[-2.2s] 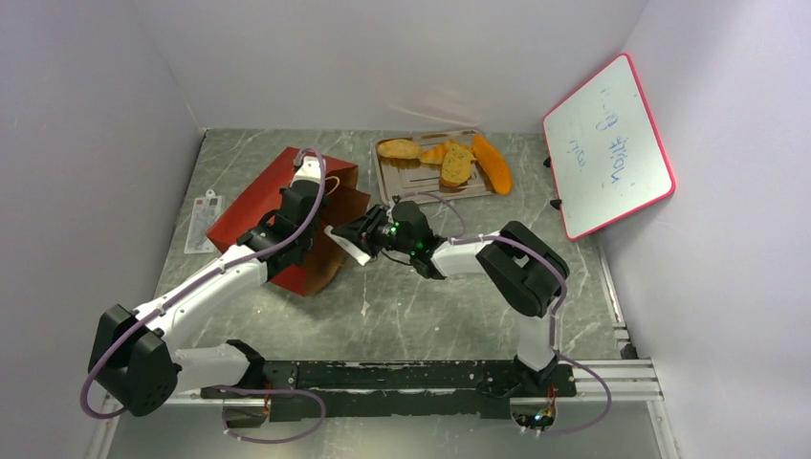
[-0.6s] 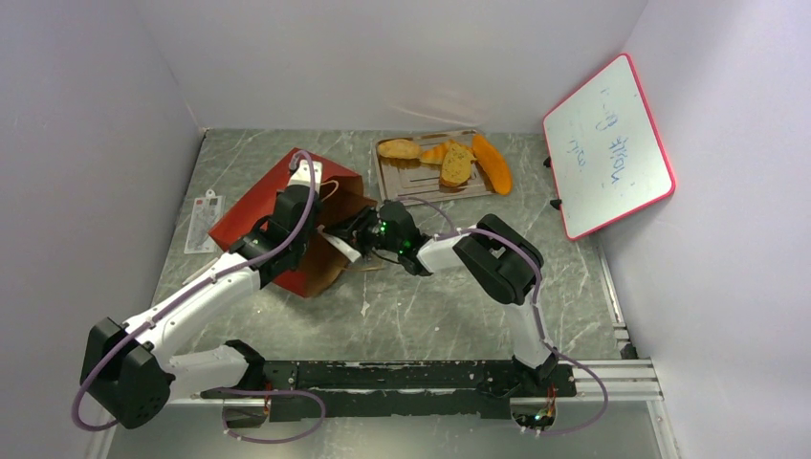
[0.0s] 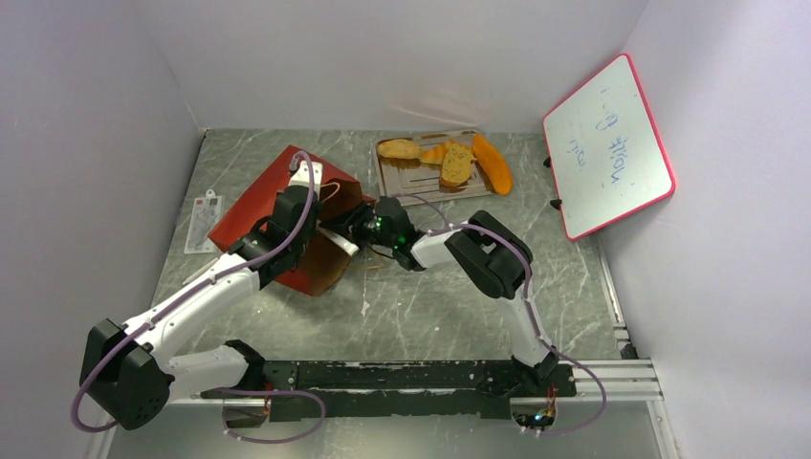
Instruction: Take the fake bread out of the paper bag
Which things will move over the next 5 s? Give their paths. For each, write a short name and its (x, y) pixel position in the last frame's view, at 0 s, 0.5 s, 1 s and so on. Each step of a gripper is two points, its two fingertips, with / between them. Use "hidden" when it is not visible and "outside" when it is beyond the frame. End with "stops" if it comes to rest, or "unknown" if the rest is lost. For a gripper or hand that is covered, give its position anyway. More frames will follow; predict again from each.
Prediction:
red paper bag: (290, 221) (290, 220) (287, 218) (278, 212) (263, 200) (265, 192) (276, 186) (278, 190) stops
white-handled metal tongs: (312, 224) (312, 225) (323, 230) (347, 231) (381, 224) (405, 216) (417, 210) (421, 201) stops
dark brown bread piece: hidden hidden hidden hidden (353, 177) (379, 168) (399, 169) (405, 161) (402, 164) stops
robot's left gripper: (302, 207)/(303, 207) (302, 209)/(302, 209) (298, 204)/(299, 204) (293, 198)/(294, 198) (281, 183)/(281, 183) (281, 179)/(281, 179) (280, 167)/(281, 167) (282, 173)/(283, 173) stops
robot's right gripper: (322, 225)/(326, 236) (324, 230)/(324, 231) (334, 236)/(336, 239) (354, 233)/(355, 237) (387, 229)/(387, 233) (419, 213)/(419, 217) (421, 214)/(421, 218) (422, 201)/(422, 206) (422, 202)/(422, 211) stops

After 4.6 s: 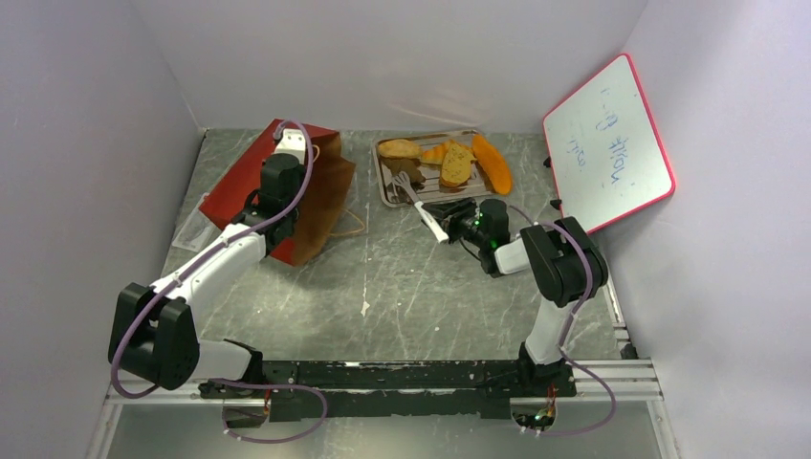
red paper bag: (279, 193) (280, 191) (282, 198) (284, 204) (286, 208) (289, 212) (292, 211) (294, 211) (296, 211) stops
white-handled metal tongs: (421, 207) (422, 202) (416, 211) (409, 220) (371, 233) (333, 247) (322, 244) (322, 248) (323, 252) stops
robot's left gripper: (284, 174)/(285, 174) (285, 174)/(286, 174) (285, 174)/(286, 174) (290, 185)/(290, 185) (293, 190)/(294, 190) (296, 194)/(297, 194) (299, 194)/(300, 194) (299, 194)/(300, 194) (303, 195)/(303, 195) (306, 200)/(306, 200) (309, 203)/(309, 203)
robot's right gripper: (424, 207)/(423, 218) (426, 200)/(425, 212) (428, 203)/(428, 214) (413, 220)/(416, 228) (376, 250)/(381, 257) (338, 246)/(345, 255) (327, 243)/(334, 252) (330, 249)/(338, 258) (328, 251)/(336, 260) (328, 257)/(335, 267) (325, 259)/(331, 270)

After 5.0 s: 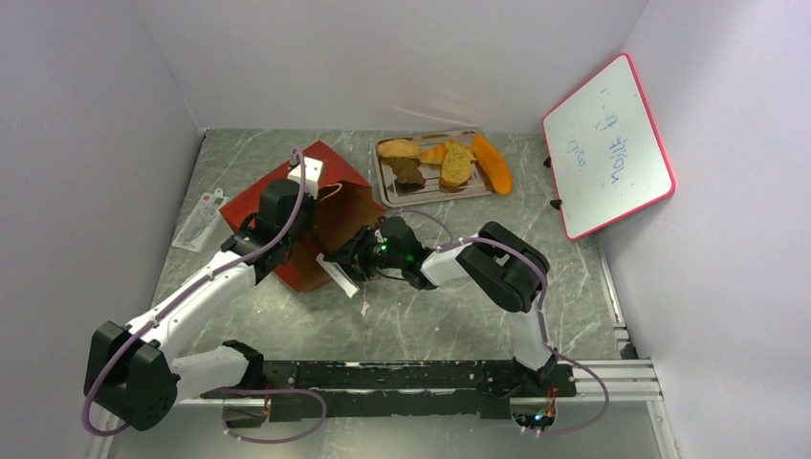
white-handled metal tongs: (321, 257) (321, 277) (322, 287) (322, 287) (322, 286) (322, 285) (325, 285) (327, 286) (336, 267) (335, 260) (330, 262)
robot's right gripper: (325, 259)/(331, 269) (321, 273)/(327, 285) (317, 261)/(327, 267) (331, 288)/(352, 278) (333, 301)/(352, 286) (325, 303)/(346, 285) (325, 299)/(340, 286) (329, 295)/(336, 290) (337, 283)/(344, 280) (339, 268)/(345, 269) (333, 272)/(341, 278)

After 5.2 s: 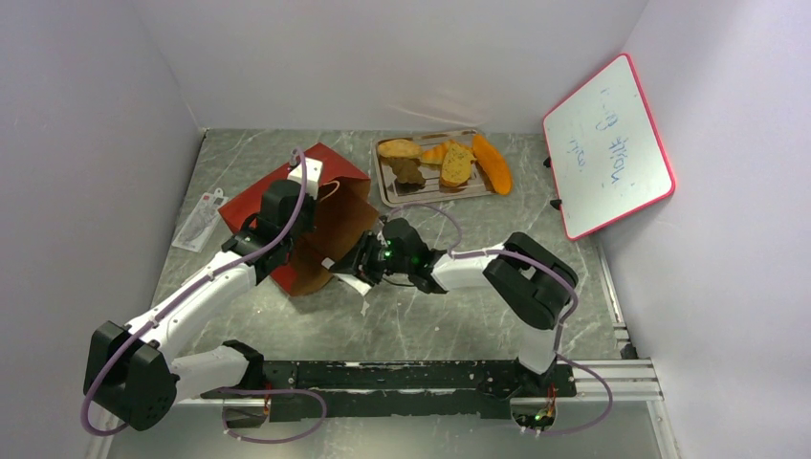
red paper bag: (299, 217) (298, 218) (297, 218) (295, 216) (288, 208) (283, 202) (284, 200) (289, 200) stops
white-handled metal tongs: (328, 262) (320, 256) (313, 252) (322, 247) (360, 239) (403, 224) (427, 203) (433, 190) (437, 186) stops
yellow bread slice: hidden hidden hidden hidden hidden (375, 177) (409, 161) (420, 154) stops
robot's left gripper: (307, 203)/(307, 203) (309, 205)/(309, 206) (309, 208)/(310, 208) (306, 207)/(307, 207) (304, 194)/(304, 194) (298, 187)/(298, 187) (295, 185)/(296, 185) stops
robot's right gripper: (331, 269)/(339, 277) (323, 263)/(330, 272) (314, 257)/(320, 266) (322, 256)/(325, 260) (363, 257)/(366, 260) (405, 237)/(408, 239) (429, 207)/(432, 211) (430, 184)/(433, 188) (434, 187)/(439, 195) (437, 195)/(441, 204) (439, 194)/(444, 203)

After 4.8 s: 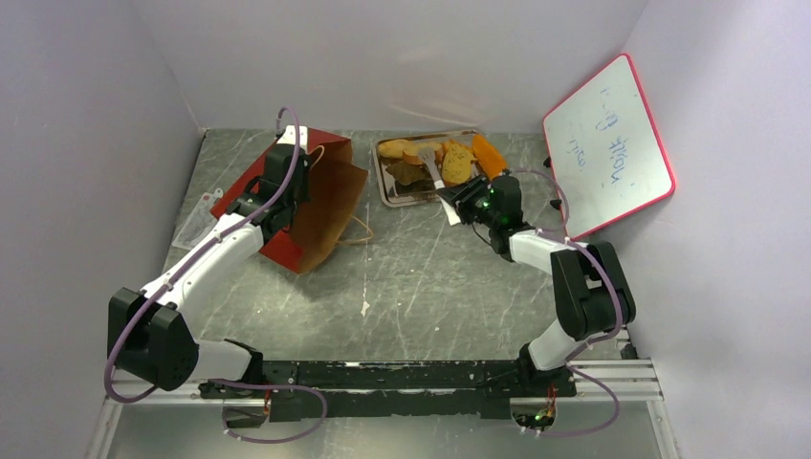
red paper bag: (291, 200) (292, 198) (292, 196) (295, 190) (300, 180) (305, 170) (297, 166) (280, 166) (278, 163) (281, 171) (280, 172)
white-handled metal tongs: (440, 185) (442, 192) (445, 198) (440, 208) (420, 225) (401, 242) (385, 245) (374, 234) (365, 229) stops
robot's left gripper: (294, 182)/(294, 182) (293, 181)/(294, 181) (292, 180)/(293, 180) (286, 180)/(287, 180) (282, 186)/(283, 186) (283, 172)/(283, 172) (266, 149)/(267, 148) (257, 163)/(257, 162) (252, 166)/(253, 165) (252, 171)/(257, 164) (247, 162)/(255, 150)
robot's right gripper: (439, 191)/(443, 200) (441, 197)/(445, 207) (443, 200)/(448, 209) (442, 209)/(448, 216) (403, 242)/(412, 244) (395, 255)/(405, 254) (384, 255)/(394, 254) (369, 243)/(379, 241) (361, 239)/(373, 237) stops

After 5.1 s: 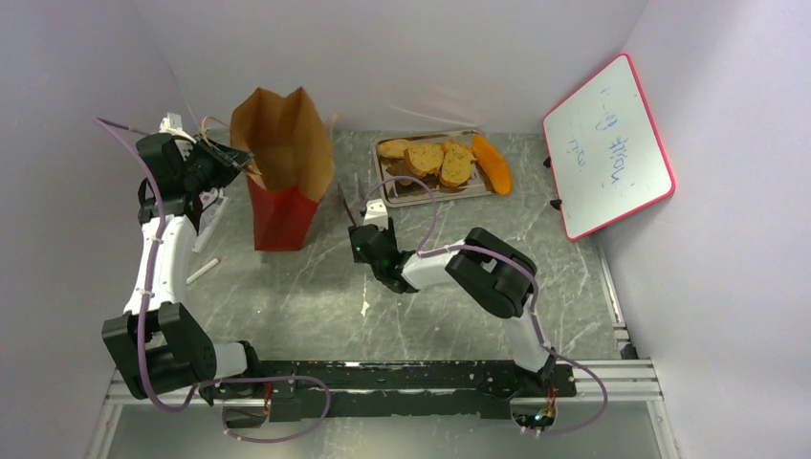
red paper bag: (281, 169) (289, 155) (289, 170) (287, 172) (284, 175) (284, 176) (297, 171) (309, 165) (308, 173) (304, 175) (299, 177)
robot's left gripper: (249, 158)/(252, 155) (256, 153)/(257, 152) (260, 162)/(264, 153) (258, 165)/(266, 149) (252, 157)/(263, 137) (261, 162)/(271, 142) (286, 157)/(295, 137) (294, 144)/(298, 122) (287, 158)/(290, 133) (280, 159)/(285, 134) (275, 165)/(283, 141)
robot's right gripper: (358, 242)/(379, 237) (359, 238)/(380, 234) (352, 225)/(374, 220) (339, 213)/(361, 208) (338, 210)/(360, 205) (328, 197)/(350, 193) (322, 173)/(346, 169) (332, 152)/(356, 149) (332, 154)/(357, 151) (335, 158)/(361, 155) (321, 156)/(350, 153)

